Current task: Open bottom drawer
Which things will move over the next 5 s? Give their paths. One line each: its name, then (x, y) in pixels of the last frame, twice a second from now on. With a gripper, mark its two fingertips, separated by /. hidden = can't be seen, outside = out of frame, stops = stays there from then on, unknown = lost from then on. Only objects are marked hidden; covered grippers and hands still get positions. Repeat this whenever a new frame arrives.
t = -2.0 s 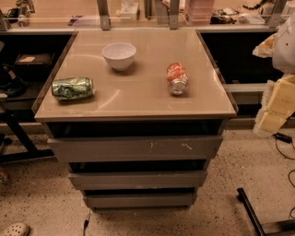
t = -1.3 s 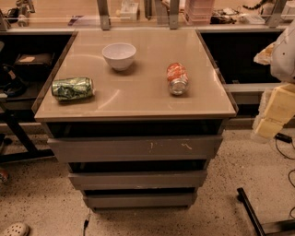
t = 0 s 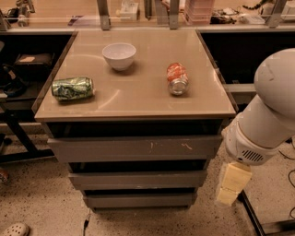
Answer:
robot gripper with yellow fingers: (221, 205)/(223, 134) (201, 218)/(206, 156) (182, 232)/(190, 177) (173, 234)/(184, 190) (169, 234)/(181, 195) (162, 234)/(175, 200) (158, 234)/(170, 204) (158, 234)/(170, 206) (156, 234)/(170, 205) (157, 234)/(171, 203) (157, 233)/(171, 200)

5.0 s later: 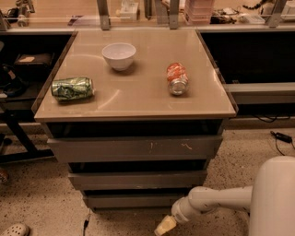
robot gripper with yellow fingers: (157, 233)/(171, 200) (157, 225)/(173, 195) (158, 219)/(174, 191) (158, 215)/(174, 191) (158, 213)/(174, 191) (158, 214)/(174, 191) (158, 214)/(174, 191) (158, 214)/(174, 192) (158, 215)/(174, 193) (158, 217)/(174, 194) (158, 219)/(174, 195)

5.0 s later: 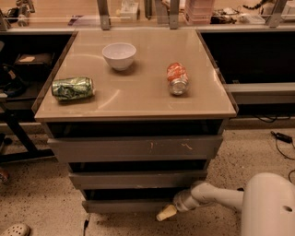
robot gripper with yellow fingers: (158, 219)/(174, 195) (171, 223)/(189, 202) (181, 234)/(197, 221) (173, 223)/(190, 202) (170, 220)/(186, 196) (168, 223)/(184, 198) (166, 226)/(182, 200) (167, 223)/(182, 196) (165, 221)/(180, 195) (164, 224)/(179, 200) (164, 225)/(179, 201)

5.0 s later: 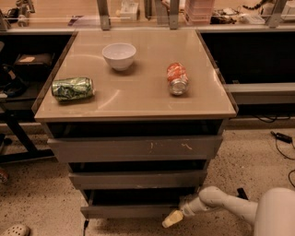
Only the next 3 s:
gray drawer: (140, 205) (140, 206) (140, 209) (140, 214) (141, 220) stops
robot gripper with yellow fingers: (164, 225)/(179, 201) (164, 228)/(179, 203) (165, 233)/(180, 209) (168, 234)/(183, 216) (172, 234)/(187, 229) (178, 234)/(191, 234) outside

